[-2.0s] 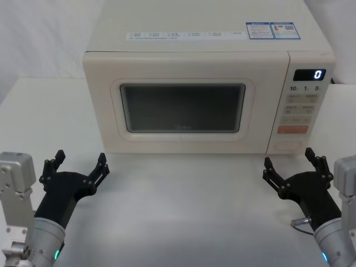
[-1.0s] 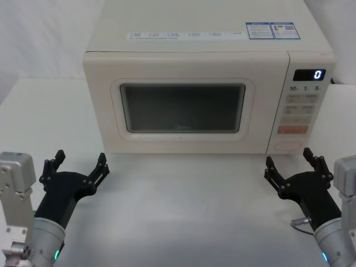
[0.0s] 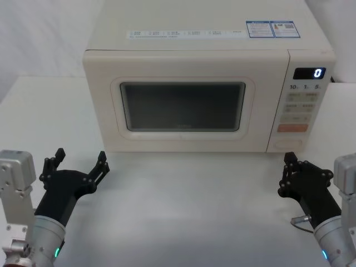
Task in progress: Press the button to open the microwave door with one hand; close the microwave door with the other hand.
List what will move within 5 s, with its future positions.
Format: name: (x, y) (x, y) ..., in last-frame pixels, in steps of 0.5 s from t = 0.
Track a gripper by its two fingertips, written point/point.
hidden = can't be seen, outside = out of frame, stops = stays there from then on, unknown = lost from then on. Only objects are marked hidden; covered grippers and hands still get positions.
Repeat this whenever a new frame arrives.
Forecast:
robot's right gripper: (289, 152)/(291, 152) (290, 152)/(291, 152) (290, 152)/(291, 152) (291, 152)/(292, 151) (298, 146)/(299, 145) (287, 149)/(288, 148) (284, 148)/(285, 148) (286, 143)/(287, 143) (291, 140)/(292, 140) stops

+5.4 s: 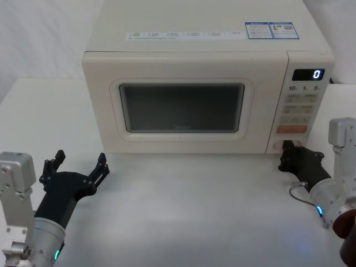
cream microwave door: (185, 101) (187, 108) (163, 154) (136, 157) (109, 160) stops
robot's right gripper: (288, 137)/(288, 137) (285, 135)/(286, 134) (286, 133)/(287, 133) (289, 139)/(290, 139) (293, 148)/(294, 148) (320, 143)/(321, 143) (321, 142)/(322, 141) (319, 141)/(324, 140) (311, 142)/(330, 137) (305, 143)/(336, 136) (305, 143)/(336, 136)

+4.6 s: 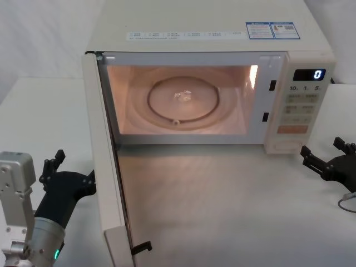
cream microwave door: (109, 160) (109, 160) (109, 160) (109, 160) (109, 160) (109, 160) (109, 160) (109, 160) (109, 160) (109, 160) (165, 152)
robot's left gripper: (63, 151)/(101, 154) (63, 151)/(101, 154) (66, 151)/(98, 153) (75, 152)/(88, 153) (80, 154)/(81, 155) (80, 154)/(81, 155) (80, 154)/(81, 155) (70, 152)/(71, 152) (55, 141)/(56, 141) (86, 118)/(87, 118) (128, 97)/(129, 98)

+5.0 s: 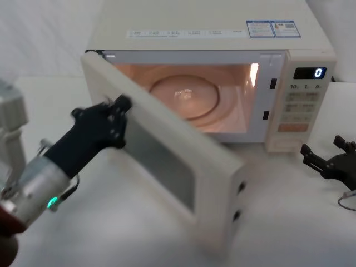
cream microwave door: (165, 152) (189, 122) (189, 113) (189, 109) (188, 105) (187, 102) stops
robot's left gripper: (128, 97)/(129, 98) (171, 88)/(172, 88) (191, 77)/(192, 78) (204, 75)/(205, 75) (217, 72)/(218, 72) (216, 71)/(217, 72) (213, 68)/(214, 68) (216, 71)/(217, 71) (164, 92)/(165, 93) (97, 104)/(98, 104) (46, 124)/(47, 123)

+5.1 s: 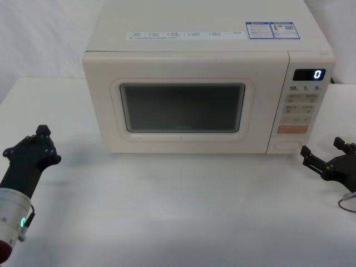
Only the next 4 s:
robot's left gripper: (44, 127)/(45, 127) (37, 142)/(39, 142) (46, 146)/(47, 146) (50, 148)/(51, 148) (49, 148)/(50, 148) (49, 148)/(50, 148) (48, 148)/(52, 148) (41, 146)/(61, 146) (32, 146)/(69, 147)

